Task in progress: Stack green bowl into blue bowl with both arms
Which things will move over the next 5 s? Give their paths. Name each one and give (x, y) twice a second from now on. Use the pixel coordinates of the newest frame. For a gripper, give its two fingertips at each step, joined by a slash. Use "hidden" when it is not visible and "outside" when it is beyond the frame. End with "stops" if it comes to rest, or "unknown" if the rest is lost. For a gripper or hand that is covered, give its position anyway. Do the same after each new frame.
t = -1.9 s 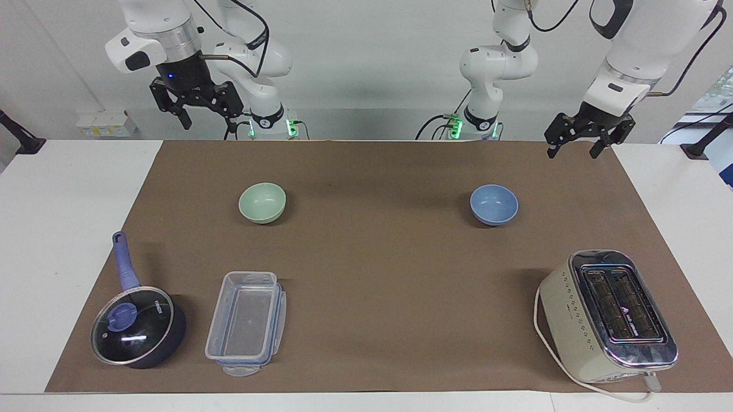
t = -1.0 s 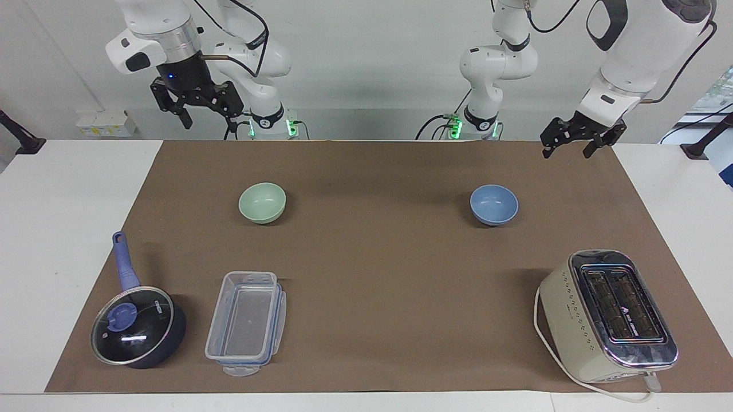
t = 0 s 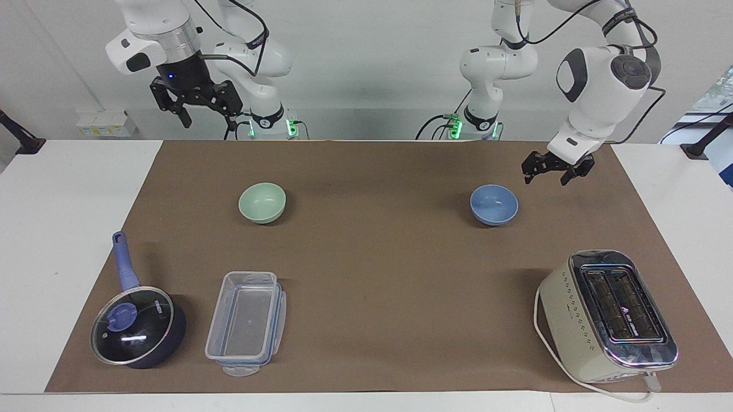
blue bowl: (494, 205) (494, 205) (494, 205) (495, 206) (497, 206) (498, 202) (477, 190) (435, 187) (393, 189) (384, 198) (385, 199)
robot's left gripper: (530, 181)/(563, 182) (519, 195)/(551, 196) (509, 208)/(539, 209) (509, 213)/(526, 213) (516, 213)/(517, 213) (521, 208)/(523, 208) (508, 197)/(509, 197) (457, 191)/(458, 191) (405, 195)/(406, 195) (404, 204)/(405, 205) (392, 205)/(408, 207)

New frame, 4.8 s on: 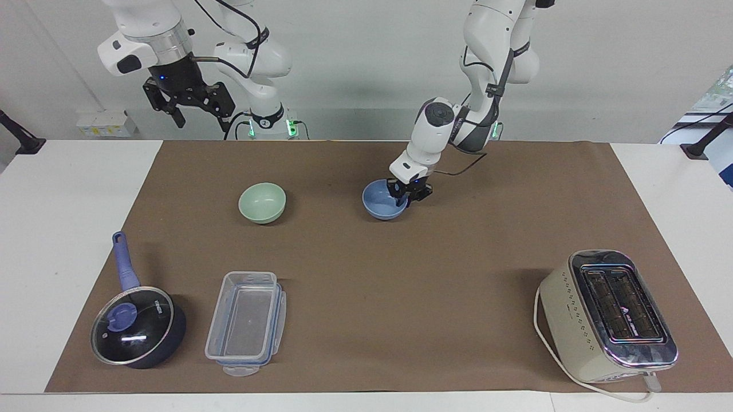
green bowl: (262, 203) (262, 203) (262, 203) (262, 203) (262, 203) (262, 203) (264, 202) (271, 200) (281, 193) (323, 183) (364, 178)
robot's left gripper: (397, 205)/(406, 207) (389, 198)/(417, 201) (432, 195)/(464, 195) (506, 192)/(541, 192) (524, 185)/(561, 183) (525, 184)/(561, 183) (549, 179)/(585, 178) (557, 158)/(595, 159) (561, 154)/(601, 155) stops
robot's right gripper: (183, 124)/(225, 128) (171, 132)/(212, 134) (174, 149)/(215, 152) (192, 182)/(229, 183) (214, 204)/(246, 202) (225, 211)/(255, 209) (232, 211)/(258, 207) (253, 208)/(256, 208) (259, 202)/(260, 202) (304, 191)/(306, 191) (343, 184)/(345, 184)

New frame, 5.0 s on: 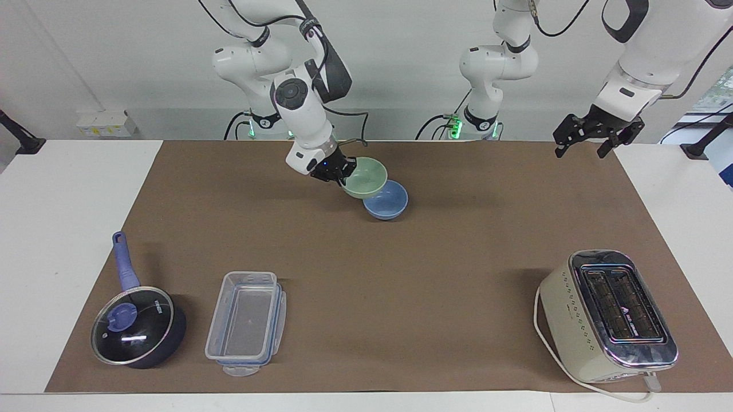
green bowl: (363, 177) (379, 183) (383, 189) stops
robot's right gripper: (342, 184)/(344, 184) (357, 188)/(359, 188) (362, 195)/(364, 195) (360, 195)/(366, 195) (361, 196)/(371, 194) (343, 188)/(364, 185) (275, 183)/(305, 181) (211, 160)/(250, 162) (178, 134)/(222, 137) (181, 140)/(224, 142) (181, 142)/(224, 144)

